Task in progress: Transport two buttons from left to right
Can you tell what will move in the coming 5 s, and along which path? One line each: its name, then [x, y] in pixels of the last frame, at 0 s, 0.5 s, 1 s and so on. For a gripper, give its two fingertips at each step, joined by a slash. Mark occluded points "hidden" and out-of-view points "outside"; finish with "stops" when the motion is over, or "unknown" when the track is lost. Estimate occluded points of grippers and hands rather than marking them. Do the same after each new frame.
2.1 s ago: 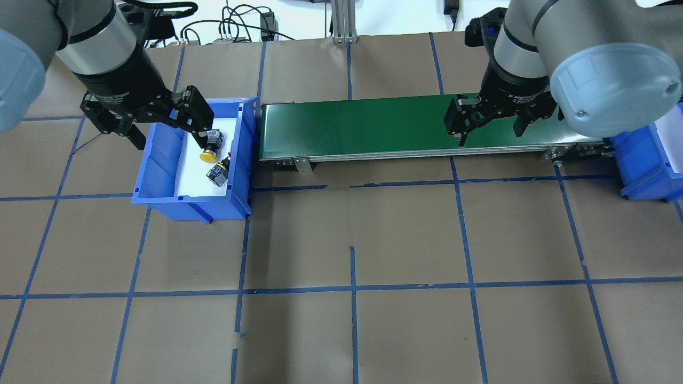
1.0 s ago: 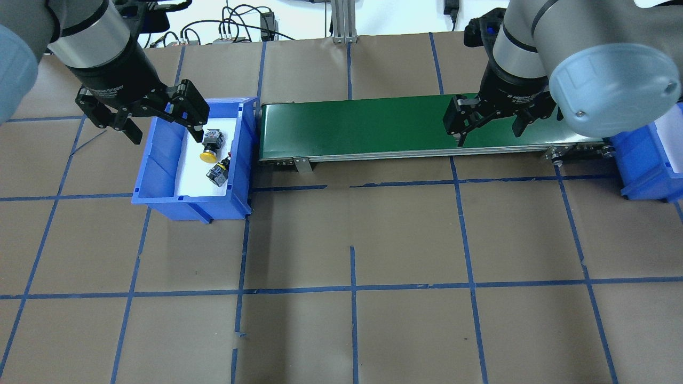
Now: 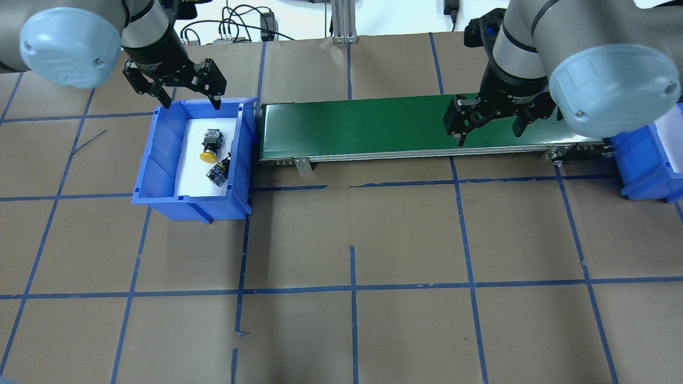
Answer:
yellow push button: [211, 145] [211, 145] [211, 145] [211, 145] [211, 145] [210, 146] [206, 142] [202, 128] [222, 113] [261, 111] [279, 116]
robot's left gripper: [173, 95]/[216, 96] [172, 102]/[211, 103] [176, 119]/[214, 119] [178, 134]/[215, 134] [179, 139]/[216, 139] [187, 144]/[221, 144] [199, 147]/[213, 147] [195, 132]/[209, 131] [209, 109]/[222, 107] [257, 112]/[271, 110] [275, 114]/[288, 113]

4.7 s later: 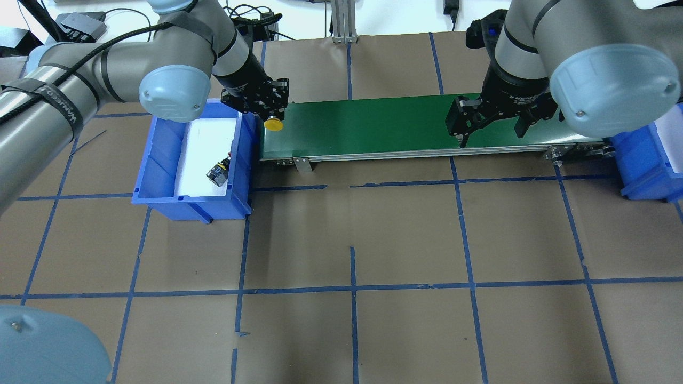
yellow push button: [272, 114] [283, 117] [288, 122] [294, 128] [307, 130] [312, 129] [317, 128] [322, 128] [325, 128] [330, 127] [336, 127]
robot's left gripper: [265, 114]/[279, 112] [277, 116]/[290, 114] [282, 123]/[294, 121] [284, 125]/[298, 124] [282, 124]/[308, 119] [263, 112]/[299, 109] [220, 108]/[259, 110] [198, 112]/[236, 118] [182, 119]/[217, 128] [173, 132]/[205, 143] [181, 145]/[210, 155]

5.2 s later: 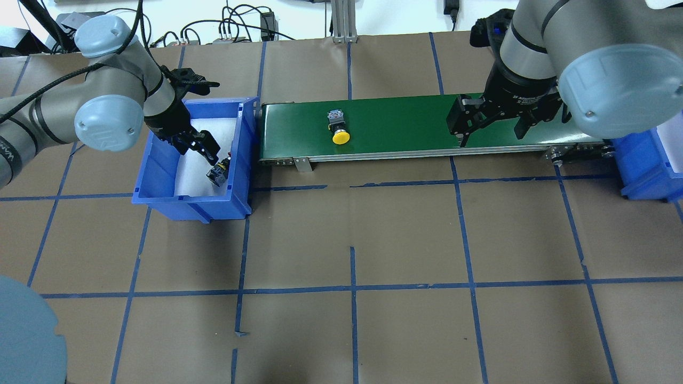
yellow push button: [338, 127] [343, 127] [349, 127] [354, 126] [358, 126] [363, 126] [369, 125] [373, 125] [379, 123] [386, 120] [416, 105]
red push button: [220, 171] [220, 171] [220, 171] [217, 165] [208, 146] [211, 126] [251, 119] [270, 123] [277, 126] [281, 127] [287, 130]
robot's left gripper: [184, 150]/[212, 159] [194, 163]/[220, 172] [202, 167]/[225, 174] [207, 166]/[219, 170] [195, 144]/[207, 147] [197, 126]/[212, 127] [244, 122]/[259, 121] [268, 128]/[282, 126] [278, 137]/[292, 135] [276, 127]/[290, 126] [274, 129]/[291, 127]
robot's right gripper: [462, 142]/[515, 135] [462, 142]/[515, 136] [459, 137]/[511, 128] [422, 95]/[470, 84] [387, 89]/[431, 83] [368, 101]/[409, 98] [358, 112]/[397, 108] [360, 114]/[397, 111] [365, 120]/[402, 116] [368, 123]/[399, 120] [390, 104]/[407, 102]

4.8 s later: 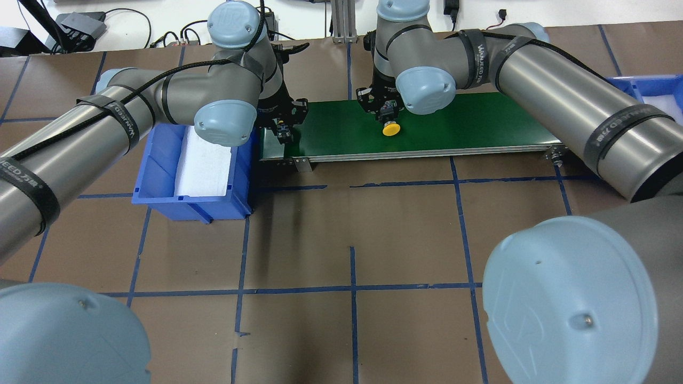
yellow push button: [390, 118] [454, 86] [586, 74] hidden hidden [680, 125] [674, 134] [672, 135] stops
red push button: [284, 128] [291, 133] [298, 130] [304, 129] [309, 129] [315, 129] [321, 129] [327, 128] [333, 128] [336, 128] [344, 127]
robot's left gripper: [275, 128]/[289, 126] [267, 125]/[295, 122] [240, 114]/[282, 112] [174, 126]/[226, 124] [145, 143]/[200, 143] stops
robot's right gripper: [378, 117]/[395, 115] [434, 82]/[452, 80] [567, 69]/[586, 67] [664, 88]/[682, 84] [675, 108]/outside [666, 123]/[682, 119] [657, 132]/[672, 128] [653, 134]/[670, 129] [648, 133]/[682, 125] [669, 117]/outside [682, 100]/outside

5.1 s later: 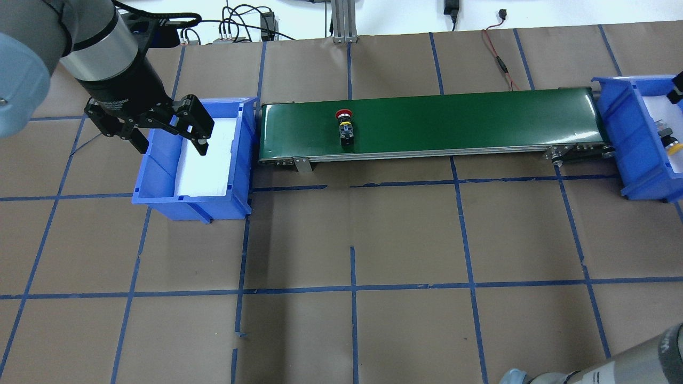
red push button: [345, 127] [350, 127] [357, 126] [363, 126] [369, 125] [375, 125] [381, 125] [387, 124] [393, 124] [400, 124] [408, 121]
robot's left gripper: [145, 146]/[200, 148] [140, 146]/[195, 149] [145, 139]/[200, 139] [155, 130]/[208, 129] [157, 127]/[210, 126] [158, 125]/[212, 126] [159, 125]/[213, 127] [161, 128]/[214, 129] [163, 132]/[217, 133] stops
robot's right gripper: [673, 98]/outside [583, 90]/[624, 81] [525, 105]/[569, 97] [483, 110]/[529, 103] [446, 96]/[492, 87] [402, 89]/[446, 79] [387, 98]/[428, 91] [383, 107]/[421, 101] [381, 113]/[419, 108] [383, 121]/[419, 115] [394, 127]/[414, 124]

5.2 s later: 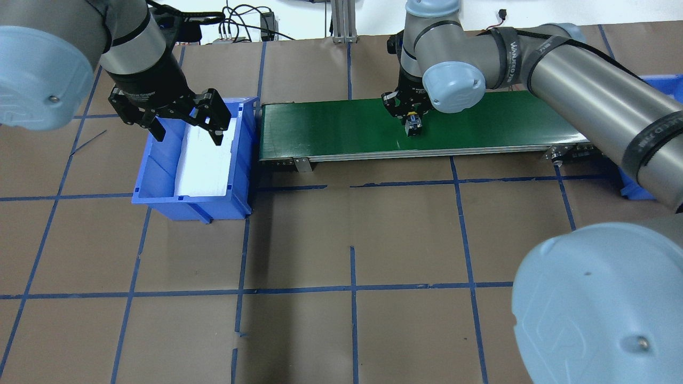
red push button: [412, 118] [493, 95] [574, 83] [648, 87] [669, 98] [663, 109] stops
robot's right gripper: [404, 122]/[417, 120] [474, 95]/[489, 93] [622, 77]/[638, 74] [682, 83]/outside [660, 104]/[672, 101] [658, 111]/[670, 108] [658, 118]/[670, 114] [658, 112]/[682, 105] [674, 95]/outside outside [624, 62]/[680, 58]

